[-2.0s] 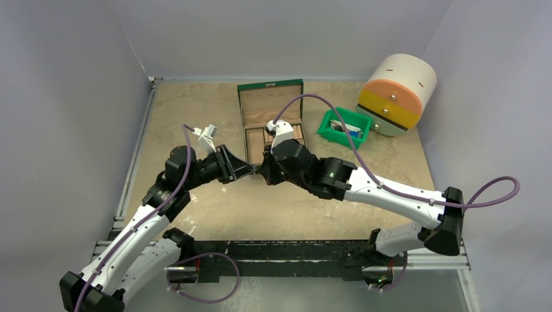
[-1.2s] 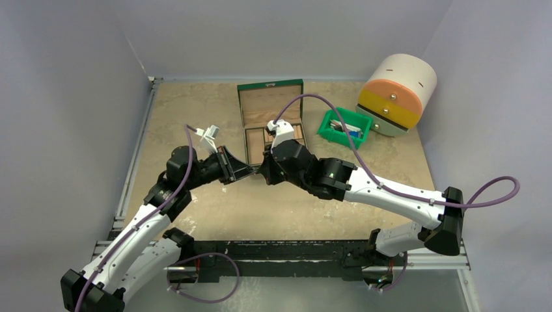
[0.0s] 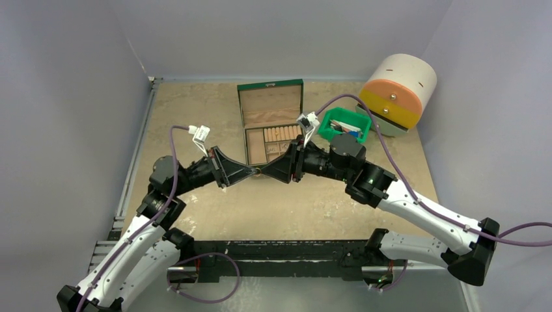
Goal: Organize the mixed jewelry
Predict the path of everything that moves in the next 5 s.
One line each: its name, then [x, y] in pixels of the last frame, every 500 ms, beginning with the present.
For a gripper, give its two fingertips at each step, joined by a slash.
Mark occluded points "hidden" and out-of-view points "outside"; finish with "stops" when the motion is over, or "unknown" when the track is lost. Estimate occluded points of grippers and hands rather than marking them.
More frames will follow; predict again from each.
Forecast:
robot's left gripper: [256, 169]/[256, 169] [256, 171]/[256, 171] [255, 171]/[255, 171] [255, 172]/[255, 172] [255, 171]/[255, 173] [239, 158]/[246, 161] [225, 159]/[234, 161] [216, 159]/[227, 161] stops
robot's right gripper: [262, 169]/[266, 165] [259, 172]/[262, 167] [258, 174]/[259, 171] [257, 172]/[258, 172] [257, 172]/[257, 172] [268, 158]/[268, 158] [283, 142]/[283, 142] [288, 131]/[288, 131] [287, 129]/[287, 129] [285, 132]/[285, 132] [284, 133]/[286, 133]

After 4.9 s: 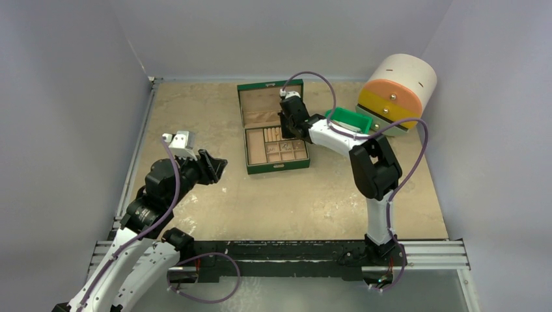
green jewelry box: [273, 128] [273, 128] [273, 128] [273, 128] [273, 128] [273, 128] [271, 130] [270, 136] [271, 145] stops
robot's right gripper: [285, 133]/[285, 133] [284, 132]/[288, 132] [291, 110]/[297, 109] [315, 94]/[321, 93] [313, 96]/[313, 96] [302, 88]/[302, 88] [292, 96]/[292, 96] [290, 95]/[290, 95] [290, 102]/[290, 102] [293, 105]/[293, 105] [278, 136]/[278, 136]

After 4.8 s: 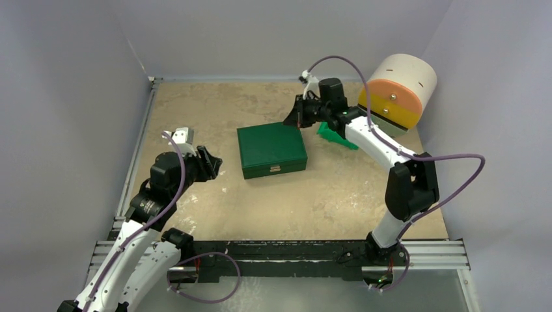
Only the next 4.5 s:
robot's left gripper: [209, 159]/[221, 159] [209, 160]/[221, 160] [209, 160]/[221, 160] [209, 160]/[221, 160] [209, 160]/[221, 160] [209, 160]/[221, 159] [207, 159]/[221, 159] [200, 160]/[222, 158] [195, 163]/[217, 158] [183, 161]/[205, 154]
robot's right gripper: [284, 123]/[284, 123] [274, 144]/[274, 144] [271, 157]/[271, 157] [272, 157]/[272, 157] [272, 160]/[272, 160] [271, 161]/[271, 161] [270, 138]/[282, 133] [309, 144]/[335, 141] [332, 161]/[355, 166] [339, 165]/[361, 172]

